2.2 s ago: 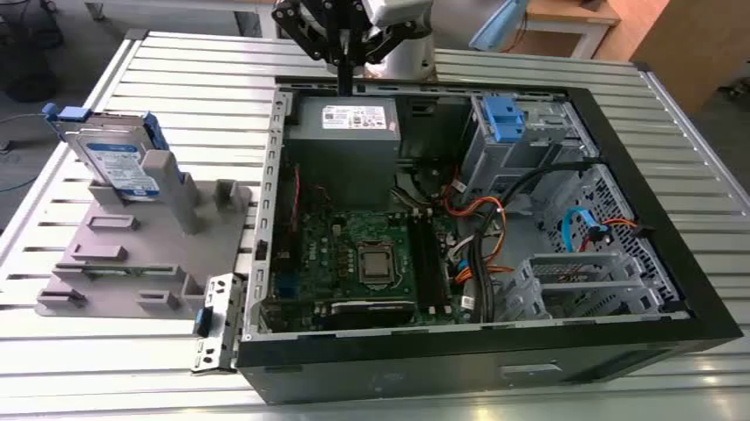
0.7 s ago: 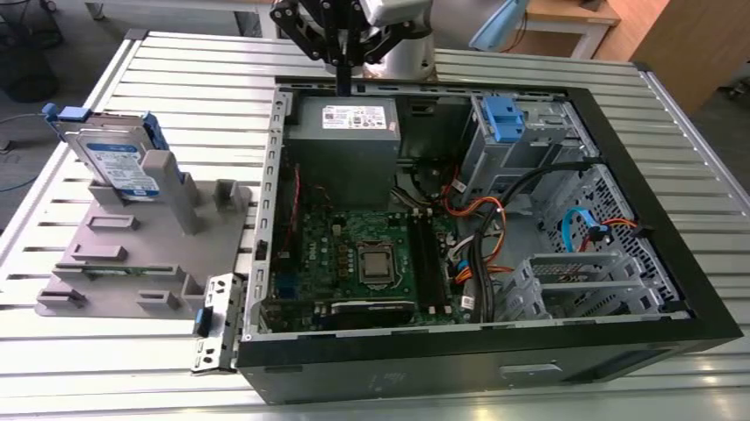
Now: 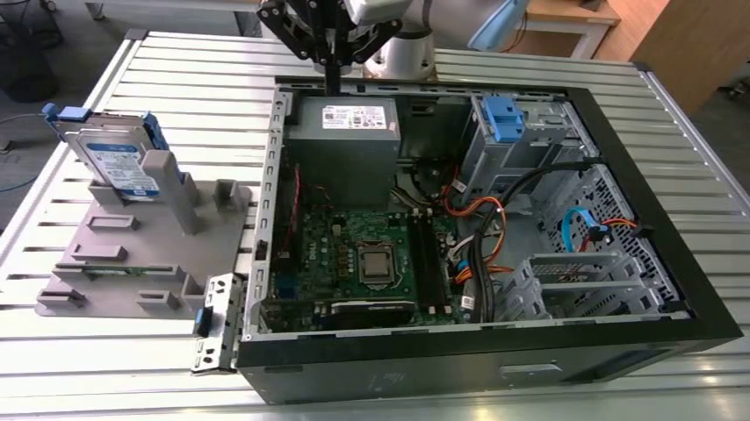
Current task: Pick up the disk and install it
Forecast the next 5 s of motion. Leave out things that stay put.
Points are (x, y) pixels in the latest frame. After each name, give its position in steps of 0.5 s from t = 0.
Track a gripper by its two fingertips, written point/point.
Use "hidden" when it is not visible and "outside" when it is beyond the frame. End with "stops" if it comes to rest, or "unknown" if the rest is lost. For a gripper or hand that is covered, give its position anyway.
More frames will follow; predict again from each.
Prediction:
black robot gripper: (329, 95)/(336, 95) (321, 95)/(328, 95) (315, 95)/(322, 95) (313, 94)/(320, 94) (310, 94)/(317, 94) (307, 94)/(314, 94) (303, 94)/(310, 94) (298, 94)/(305, 94) (293, 94)/(300, 94) (288, 94)/(295, 94) (285, 93)/(292, 93)

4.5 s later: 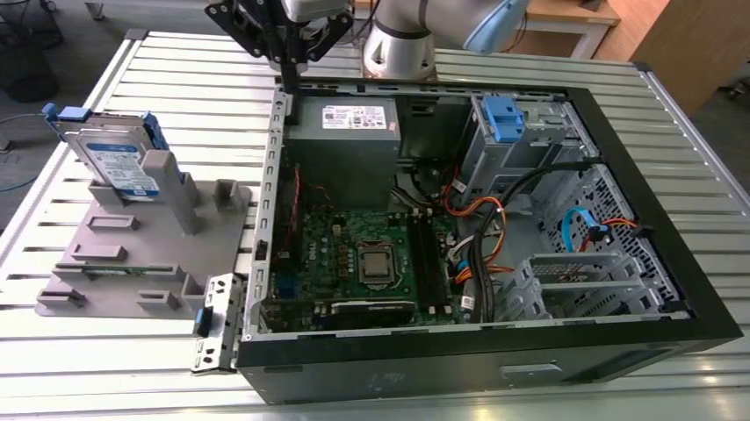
black robot gripper: (288, 94)/(295, 94) (285, 93)/(292, 93) (282, 92)/(289, 92) (282, 92)/(289, 92) (281, 92)/(288, 92) (277, 92)/(284, 92) (270, 92)/(277, 92) (265, 92)/(272, 92) stops

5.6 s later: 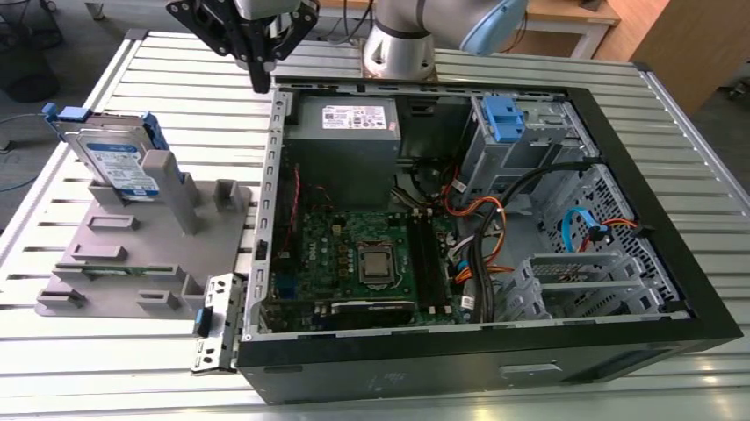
black robot gripper: (258, 92)/(265, 92) (254, 92)/(261, 92) (251, 91)/(258, 91) (248, 91)/(255, 91) (244, 91)/(252, 91) (242, 91)/(249, 91) (241, 91)/(248, 91) stops

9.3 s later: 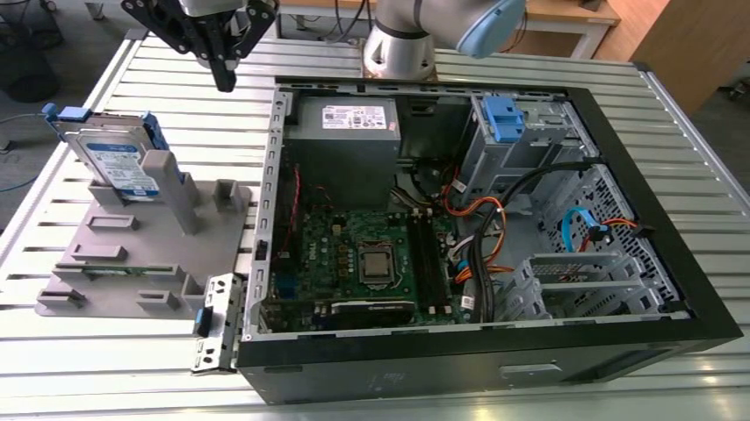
black robot gripper: (223, 90)/(230, 90) (221, 90)/(228, 90) (218, 90)/(225, 90) (216, 90)/(223, 90) (214, 90)/(221, 90) (209, 90)/(216, 90) (204, 90)/(211, 90) (198, 89)/(205, 89) (192, 89)/(199, 89) (185, 89)/(192, 89) (177, 89)/(185, 89)

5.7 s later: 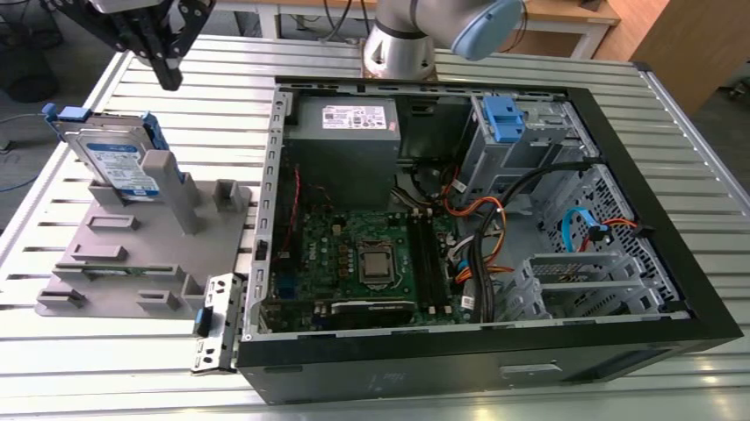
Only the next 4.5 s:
black robot gripper: (168, 89)/(175, 89) (161, 89)/(168, 89) (154, 89)/(161, 89) (143, 89)/(150, 89) (133, 90)/(140, 90) (123, 90)/(130, 90) (114, 91)/(121, 91) (109, 94)/(117, 94) (105, 98)/(112, 98) (100, 101)/(108, 101)

